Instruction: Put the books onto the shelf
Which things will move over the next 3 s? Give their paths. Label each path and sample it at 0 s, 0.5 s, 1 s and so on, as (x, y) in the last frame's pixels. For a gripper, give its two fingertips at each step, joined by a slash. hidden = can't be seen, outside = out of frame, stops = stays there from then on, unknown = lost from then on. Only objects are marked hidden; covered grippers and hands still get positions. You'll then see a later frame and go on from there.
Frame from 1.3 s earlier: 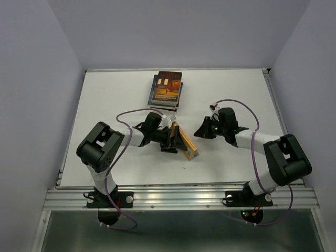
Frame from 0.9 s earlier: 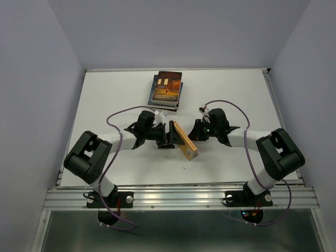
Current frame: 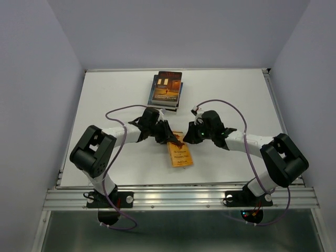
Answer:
orange paperback book: (180, 150) (179, 116) (178, 86) (168, 88) stops
robot's left gripper: (175, 142)/(177, 141) (175, 125)/(178, 125) (178, 73)/(180, 75) (166, 81)/(168, 82) (162, 79)/(170, 82) (156, 72)/(168, 74) (121, 63)/(139, 59)
robot's right gripper: (183, 140)/(184, 139) (194, 129)/(195, 129) (205, 127)/(207, 127) (204, 128)/(206, 128) (201, 127)/(203, 127) (199, 126)/(206, 127) (205, 118)/(222, 122)

